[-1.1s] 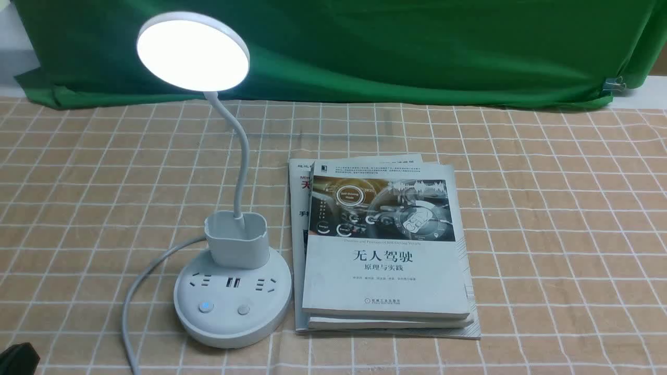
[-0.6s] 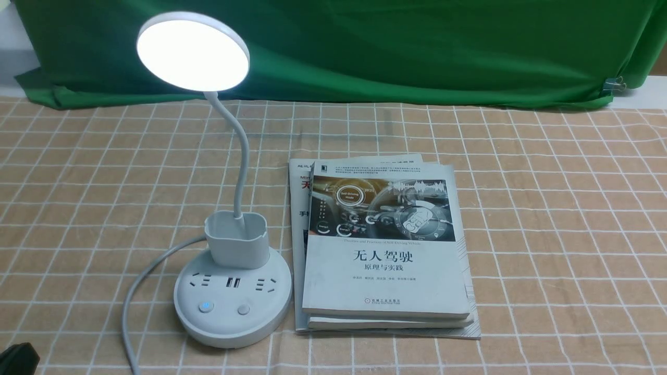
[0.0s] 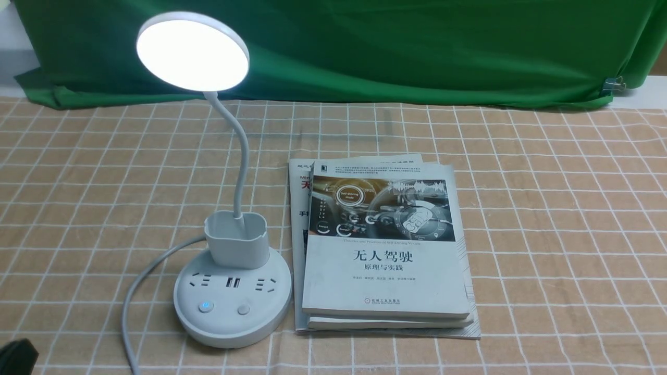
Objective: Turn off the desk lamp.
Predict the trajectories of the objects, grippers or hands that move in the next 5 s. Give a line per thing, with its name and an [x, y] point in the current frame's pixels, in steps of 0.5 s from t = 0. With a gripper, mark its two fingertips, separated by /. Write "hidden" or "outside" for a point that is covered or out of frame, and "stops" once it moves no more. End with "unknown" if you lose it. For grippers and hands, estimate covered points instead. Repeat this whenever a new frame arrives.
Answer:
robot's left gripper: [7, 356]/[8, 356] outside [82, 330]/[83, 330] [169, 319]/[169, 319] [243, 317]/[244, 317] [249, 315]/[250, 315] [251, 319]/[251, 319] [252, 301]/[253, 301] [252, 315]/[252, 316] [245, 296]/[246, 296] [212, 293]/[213, 293]

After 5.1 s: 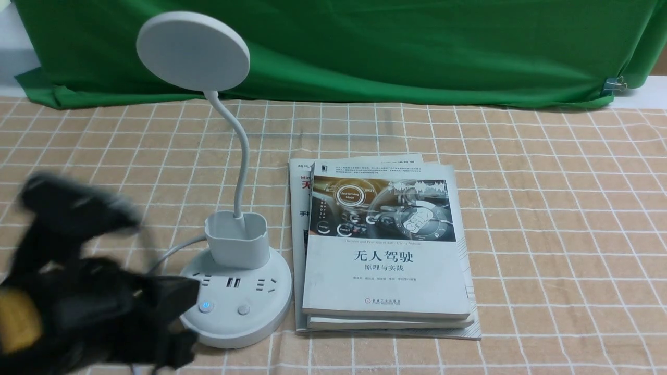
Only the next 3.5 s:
robot's left gripper: [190, 293]/[190, 293] [145, 335]/[145, 336] [143, 368]/[144, 368] [22, 338]/[22, 338] [9, 361]/[10, 361] stops

